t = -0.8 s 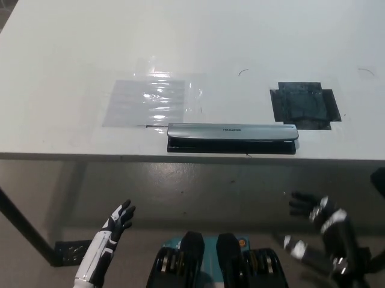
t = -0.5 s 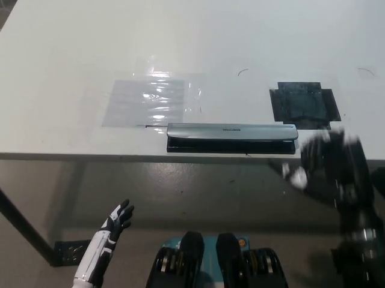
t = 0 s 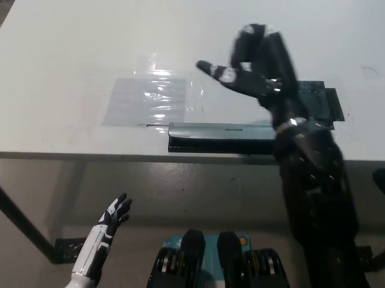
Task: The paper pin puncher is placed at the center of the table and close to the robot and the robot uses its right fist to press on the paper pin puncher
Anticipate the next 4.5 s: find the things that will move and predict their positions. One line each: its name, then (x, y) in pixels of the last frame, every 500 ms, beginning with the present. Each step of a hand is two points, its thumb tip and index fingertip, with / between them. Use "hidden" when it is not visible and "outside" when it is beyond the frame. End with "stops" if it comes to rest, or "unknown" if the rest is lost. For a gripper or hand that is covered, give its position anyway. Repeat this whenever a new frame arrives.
left robot hand: (125, 194)/(131, 200) (125, 193)/(130, 200) (125, 193)/(130, 199) (126, 203)/(131, 209) (127, 211)/(132, 217) (127, 215)/(133, 222) (127, 218)/(132, 225) (128, 213)/(133, 220) (128, 206)/(133, 212) (127, 205)/(133, 211)
right robot hand: (197, 64)/(233, 62) (191, 98)/(210, 86) (188, 111)/(199, 94) (186, 116)/(200, 106) (185, 120)/(199, 113) (194, 115)/(207, 99) (228, 113)/(252, 98) (263, 184)/(295, 152) (287, 280)/(315, 220) (294, 287)/(309, 236)

